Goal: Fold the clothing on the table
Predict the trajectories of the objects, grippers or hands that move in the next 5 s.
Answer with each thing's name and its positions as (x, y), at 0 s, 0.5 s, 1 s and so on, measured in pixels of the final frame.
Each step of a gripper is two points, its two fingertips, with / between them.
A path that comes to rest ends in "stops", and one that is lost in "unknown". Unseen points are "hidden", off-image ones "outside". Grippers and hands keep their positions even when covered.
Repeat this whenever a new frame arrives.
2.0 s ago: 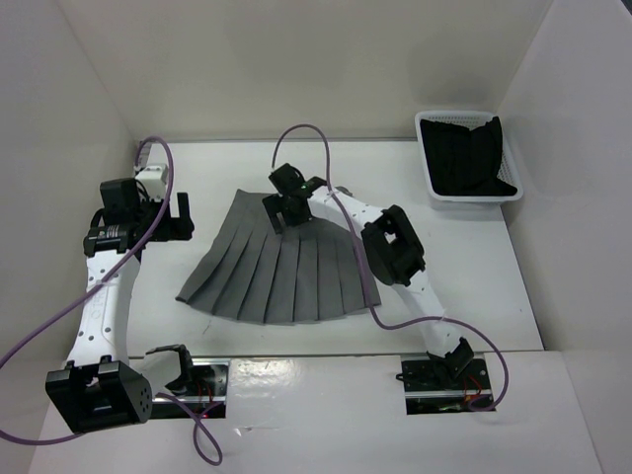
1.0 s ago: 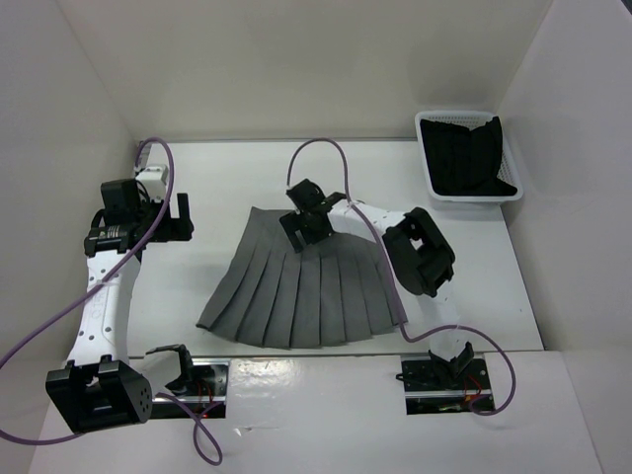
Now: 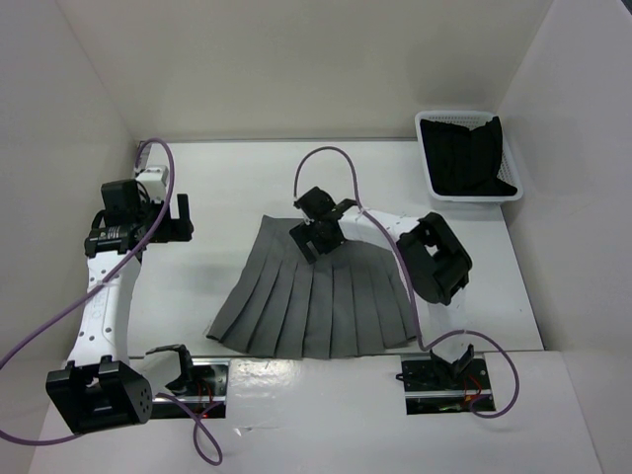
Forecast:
robot's left gripper: (157, 227)/(192, 227) (188, 212)/(219, 218) (239, 220)/(254, 225) (252, 226)/(264, 229) (260, 221)/(272, 223) (263, 222)/(270, 224) (267, 226)/(267, 226) (265, 227)/(265, 227) (264, 230)/(264, 230) stops
robot's right gripper: (312, 259)/(337, 243) (315, 224)/(343, 206) (358, 211)/(384, 202) (356, 215)/(382, 206) (357, 218)/(382, 209) (357, 219)/(382, 210) (366, 217)/(391, 210) (365, 231)/(388, 224) (359, 225)/(381, 218) (369, 219)/(389, 214) (367, 218)/(384, 215)

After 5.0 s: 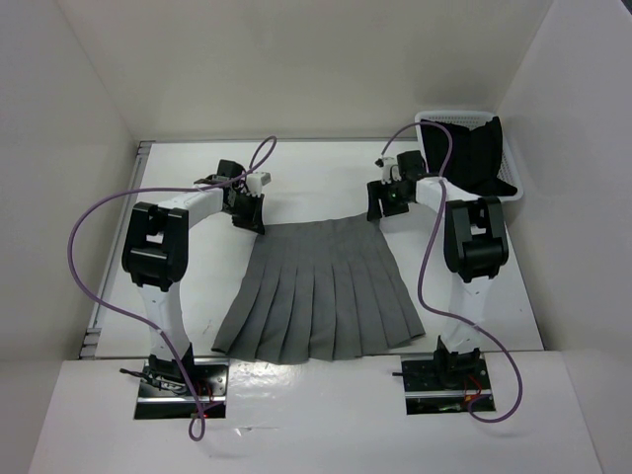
gray pleated skirt: (319, 294) (319, 294) (320, 292) (312, 260) (311, 241) (311, 231) (305, 253) (295, 284) (286, 298) (289, 292) (298, 262)
robot's left gripper: (264, 232)/(264, 232) (264, 232)/(264, 232) (263, 230)/(263, 230) (263, 195)/(263, 195) (256, 181)/(256, 181) (248, 178)/(248, 178) (239, 208)/(239, 208) (227, 235)/(227, 235) (215, 253)/(215, 253) (223, 245)/(223, 245) (239, 191)/(239, 191)
robot's right gripper: (367, 218)/(383, 215) (363, 221)/(371, 219) (366, 218)/(368, 217) (369, 195)/(371, 195) (371, 174)/(373, 173) (373, 163)/(375, 162) (368, 199)/(370, 198) (364, 232)/(365, 229) (349, 264)/(350, 261) (352, 238)/(353, 235) (361, 185)/(362, 183)

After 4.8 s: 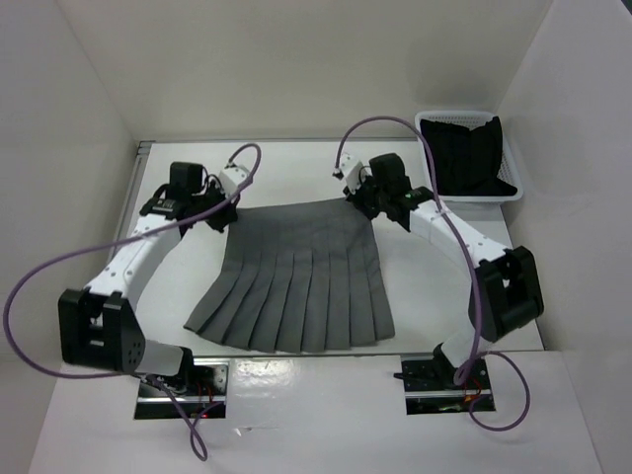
gray pleated skirt: (297, 280) (300, 236) (294, 256) (302, 277) (304, 282) (304, 282) (304, 282) (297, 272) (298, 258) (302, 243) (305, 244)
robot's left gripper: (235, 218)/(235, 218) (241, 182)/(241, 182) (220, 209)/(223, 212) (196, 239)/(211, 258) (194, 232)/(220, 252) (164, 220)/(198, 227) (160, 238)/(194, 240) (160, 238)/(194, 239) (160, 238)/(194, 239) (161, 237)/(195, 239) (183, 234)/(213, 238)
robot's right gripper: (358, 205)/(360, 203) (362, 173)/(364, 171) (353, 206)/(354, 203) (357, 295)/(356, 264) (357, 274)/(370, 243) (327, 286)/(343, 260) (316, 300)/(332, 275) (310, 290)/(328, 266) (305, 269)/(319, 242) (320, 256)/(332, 228) (318, 245)/(332, 215)

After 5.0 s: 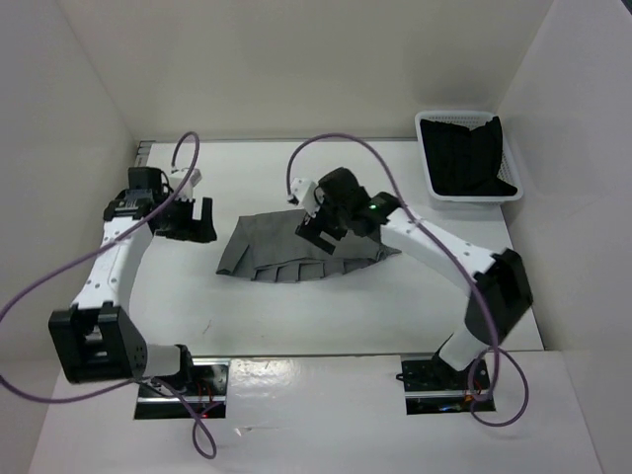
gray pleated skirt: (305, 244) (305, 244) (305, 244) (305, 244) (306, 244) (309, 245) (301, 247) (290, 249) stops
robot's left gripper: (186, 232)/(215, 237) (222, 222)/(233, 225) (232, 217)/(248, 222) (239, 217)/(255, 224) (239, 219)/(254, 225) (246, 224)/(246, 224) (236, 231)/(236, 231) (212, 243)/(227, 246) (209, 240)/(226, 247) (211, 234)/(225, 241) (215, 240)/(228, 247)
robot's right gripper: (318, 242)/(333, 211) (364, 238)/(387, 213) (373, 237)/(398, 213) (375, 236)/(399, 212) stops

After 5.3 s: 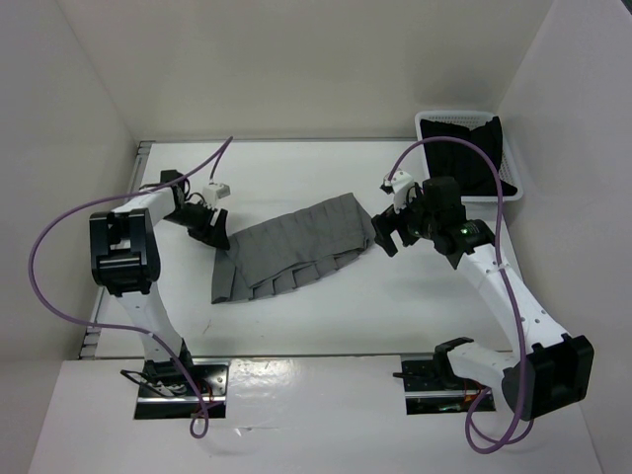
robot's left gripper: (217, 241)/(230, 248) (229, 246)/(233, 249) (232, 251)/(232, 251) (224, 249)/(224, 249) (223, 251)/(223, 251) (223, 253)/(223, 253) stops
robot's right gripper: (376, 239)/(400, 217) (375, 239)/(400, 217) (376, 241)/(400, 221) (368, 243)/(392, 228) (365, 236)/(386, 226) (363, 236)/(382, 227) (359, 233)/(377, 225) (348, 238)/(365, 229) (352, 238)/(359, 235) (355, 238)/(359, 236) (355, 220)/(360, 217)

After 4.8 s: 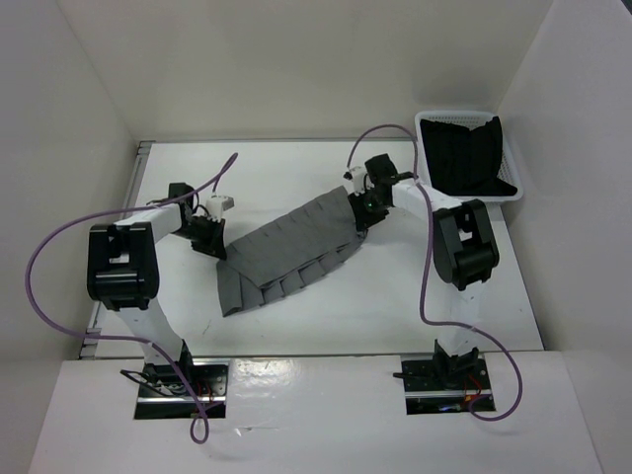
gray pleated skirt: (289, 253) (284, 253) (274, 257) (268, 257) (262, 258) (261, 260) stops
robot's left gripper: (225, 257)/(225, 257) (225, 253)/(225, 253) (225, 253)/(225, 253) (226, 253)/(226, 253) (226, 253)/(226, 253) (226, 253)/(226, 253) (226, 253)/(226, 253) (223, 252)/(229, 254) (186, 228)/(211, 231) (204, 188)/(227, 200) (221, 250)/(242, 257)
robot's right gripper: (358, 230)/(363, 227) (340, 218)/(345, 214) (290, 213)/(294, 207) (263, 242)/(267, 235) (251, 261)/(254, 254) (246, 274)/(248, 267) (232, 286)/(242, 262) (233, 279)/(244, 247) (285, 241)/(303, 212) (319, 229)/(342, 202) (339, 219)/(364, 195)

